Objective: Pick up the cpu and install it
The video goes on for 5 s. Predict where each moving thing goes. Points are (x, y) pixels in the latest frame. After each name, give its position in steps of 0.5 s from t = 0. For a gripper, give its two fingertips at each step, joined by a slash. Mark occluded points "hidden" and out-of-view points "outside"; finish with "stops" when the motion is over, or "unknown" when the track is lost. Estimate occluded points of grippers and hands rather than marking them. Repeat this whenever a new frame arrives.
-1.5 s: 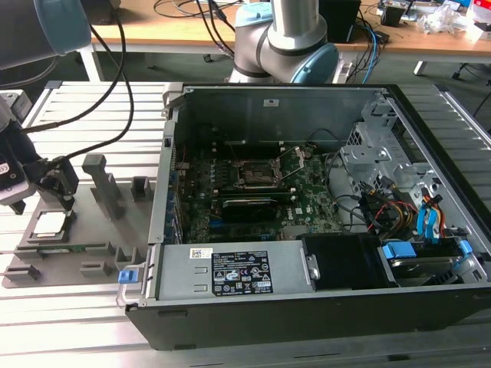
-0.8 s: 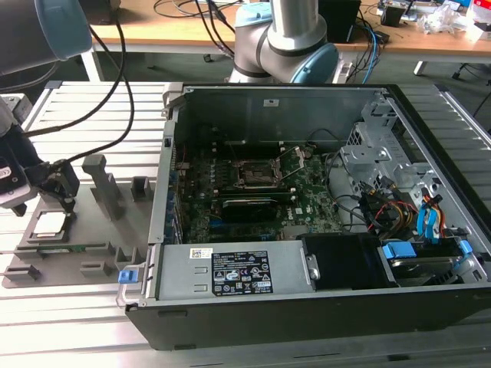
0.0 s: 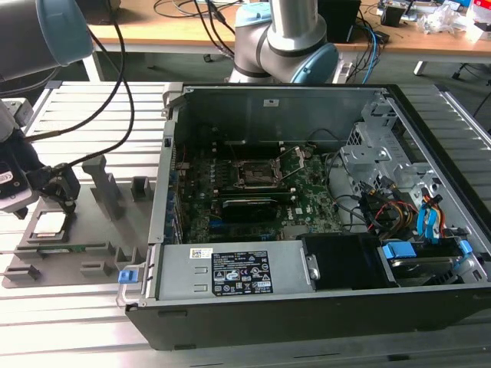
gripper: (81, 217)/(41, 221) (82, 218)/(41, 222) (83, 220)/(43, 224) (84, 222)/(44, 225) (85, 223)/(45, 227) (84, 225)/(45, 228) (83, 225)/(44, 229) (82, 226)/(42, 230) (82, 228)/(42, 231) (82, 228)/(43, 231) (76, 230)/(51, 232)

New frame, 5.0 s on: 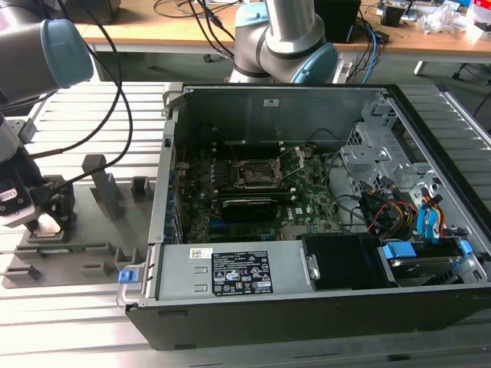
square silver CPU: (50, 223) (50, 223) (50, 223) (50, 223) (47, 220) (43, 216) (40, 213) (37, 209) (33, 205) (30, 202) (26, 197)
gripper: (76, 230)/(51, 232) (76, 230)/(51, 232) (76, 230)/(51, 232) (76, 230)/(51, 232) (75, 229)/(50, 231) (72, 224)/(46, 227) (69, 220)/(43, 223) (67, 218)/(40, 220) (65, 214)/(37, 217) (62, 211)/(35, 214) (60, 208)/(31, 210)

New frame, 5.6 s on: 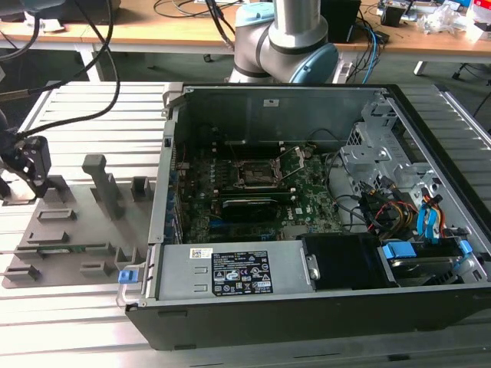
square silver CPU: (21, 192) (17, 188) (12, 181) (8, 176) (5, 173) hidden hidden hidden hidden hidden hidden
gripper: (56, 202)/(27, 205) (53, 198)/(23, 201) (50, 194)/(20, 196) (47, 190)/(16, 192) (44, 187)/(13, 189) (41, 182)/(9, 184) (34, 173)/(1, 175) (29, 166)/outside (22, 157)/outside (17, 149)/outside (11, 142)/outside

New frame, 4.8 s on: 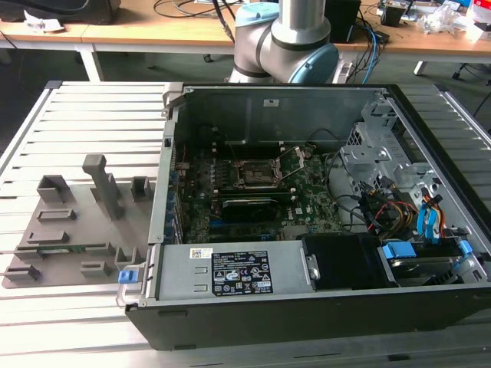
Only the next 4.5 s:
square silver CPU: hidden hidden hidden hidden (41, 108) (68, 107) (92, 106) (114, 106) (131, 105) (146, 105)
gripper: (13, 145)/outside (10, 141)/outside (15, 140)/outside (47, 136)/(11, 138) (80, 132)/(45, 134) (102, 130)/(68, 132) (122, 129)/(88, 131) (137, 129)/(104, 131) (159, 128)/(126, 130) (172, 127)/(139, 129)

